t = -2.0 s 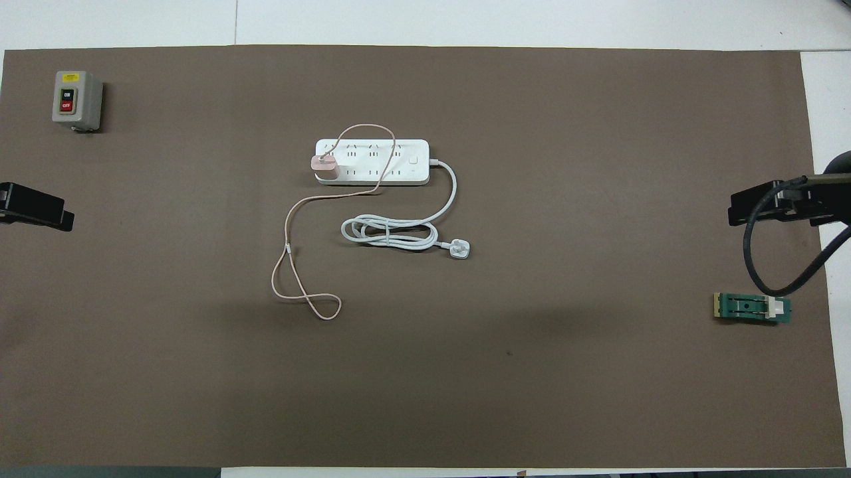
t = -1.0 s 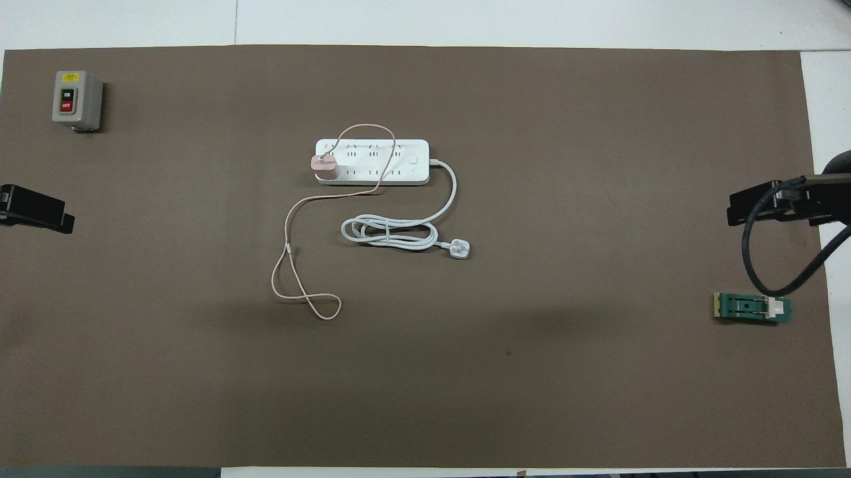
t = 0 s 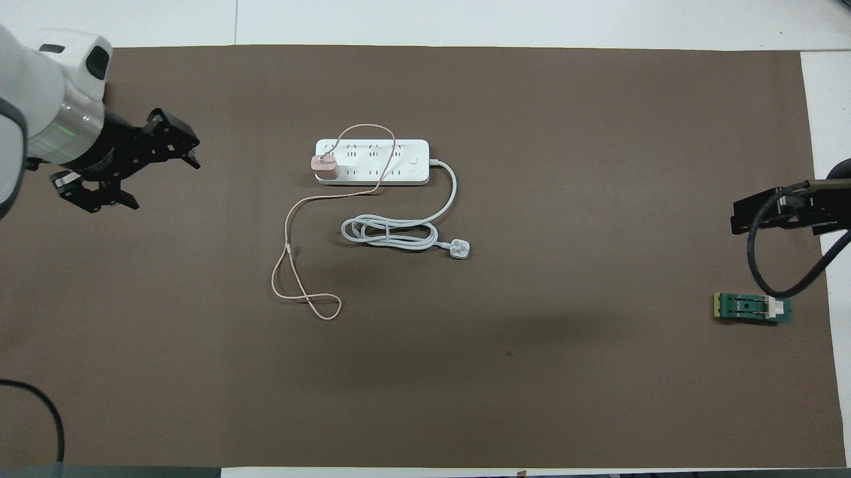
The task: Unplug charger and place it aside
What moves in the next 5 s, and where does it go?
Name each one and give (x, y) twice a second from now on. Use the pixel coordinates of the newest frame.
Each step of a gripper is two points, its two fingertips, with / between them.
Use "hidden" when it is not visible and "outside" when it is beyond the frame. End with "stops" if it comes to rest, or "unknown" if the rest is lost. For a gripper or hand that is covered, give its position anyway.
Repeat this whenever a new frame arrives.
robot's left gripper: (191, 162)/(135, 200) (253, 121)/(224, 169) (286, 108)/(272, 156) (306, 116)/(300, 163) (315, 128)/(308, 173) (318, 140)/(314, 169) (317, 154)/(316, 170) stops
robot's right gripper: (813, 225)/(738, 224) (779, 227)/(709, 220) (634, 233)/(579, 206) (507, 231)/(469, 191) (444, 214)/(420, 169) (421, 200)/(408, 154) (413, 200)/(402, 156) (412, 191)/(401, 148) (412, 187)/(402, 143) stops

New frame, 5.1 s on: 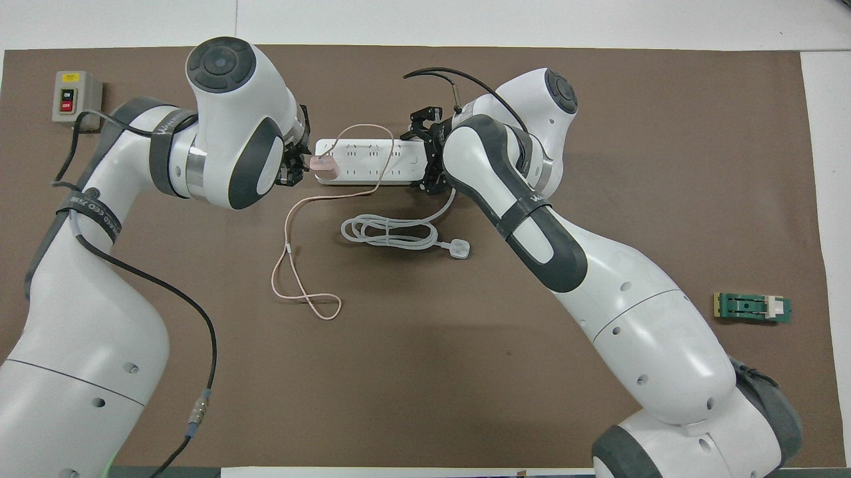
pink charger with cable: (323, 165) (323, 165) (323, 165) (323, 165) (324, 167) (322, 168) (293, 158) (206, 156) (148, 193) (136, 226) (164, 212)
robot's left gripper: (305, 151)/(302, 167) (281, 148)/(281, 149) (295, 140)/(291, 167) (317, 139)/(309, 186) (325, 155)/(318, 191) (322, 160)/(320, 176) (290, 140)/(288, 157) (204, 144)/(196, 161) (105, 178)/(90, 194) (88, 196)/(54, 224) (74, 186)/(18, 220)
robot's right gripper: (413, 182)/(404, 140) (413, 182)/(404, 140) (413, 182)/(404, 140) (413, 182)/(404, 140) (413, 182)/(404, 140) (413, 182)/(404, 140) (413, 182)/(404, 140) (413, 182)/(404, 140) (413, 182)/(403, 138) (454, 172)/(439, 122) (557, 167)/(526, 113)

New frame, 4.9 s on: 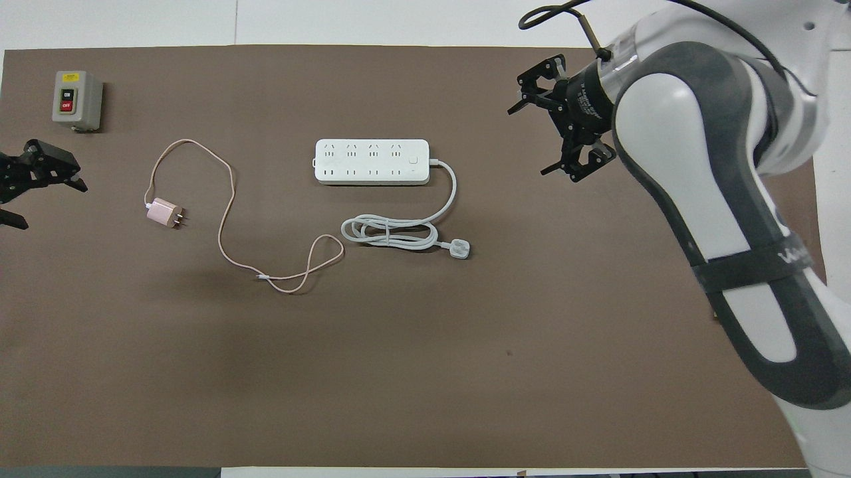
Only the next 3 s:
robot's left gripper: (77, 187)/(23, 222) (45, 197)/outside outside (7, 241)/outside (25, 238)/outside (29, 239)/outside (33, 239)/outside
robot's right gripper: (543, 168)/(514, 114) (657, 165)/(605, 123) (753, 170)/(683, 153) (845, 195)/(763, 202) (847, 224)/(769, 229) stops

